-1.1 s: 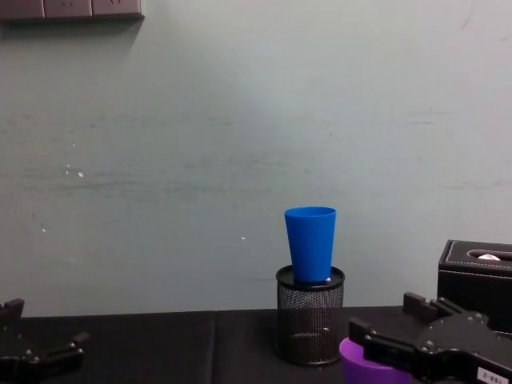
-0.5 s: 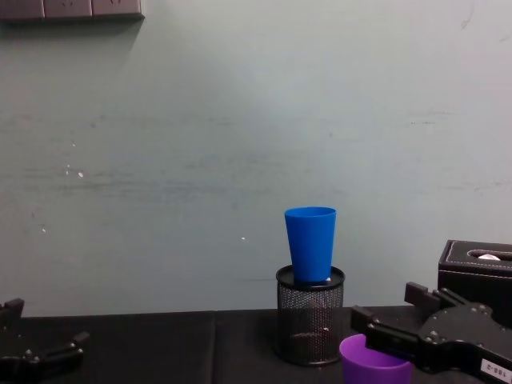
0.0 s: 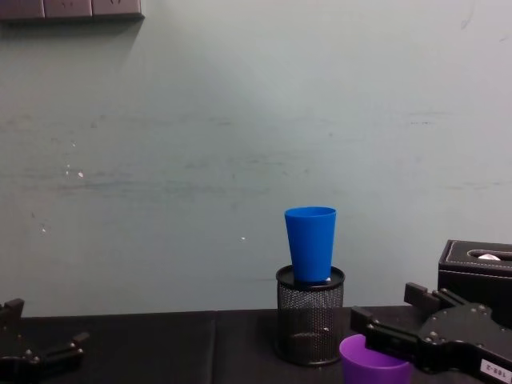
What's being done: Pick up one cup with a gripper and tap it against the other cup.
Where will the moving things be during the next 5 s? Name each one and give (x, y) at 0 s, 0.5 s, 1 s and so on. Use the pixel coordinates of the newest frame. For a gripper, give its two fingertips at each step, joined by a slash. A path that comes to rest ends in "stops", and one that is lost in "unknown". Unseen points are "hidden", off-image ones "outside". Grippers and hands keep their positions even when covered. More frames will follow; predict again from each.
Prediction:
robot's right gripper: (353, 318)/(405, 292) (353, 318)/(405, 292) (353, 318)/(405, 292) (363, 313)/(415, 289) (380, 303)/(435, 283) (398, 302)/(456, 284) (422, 303)/(483, 287) (435, 322)/(498, 307) (441, 340)/(504, 327) stops

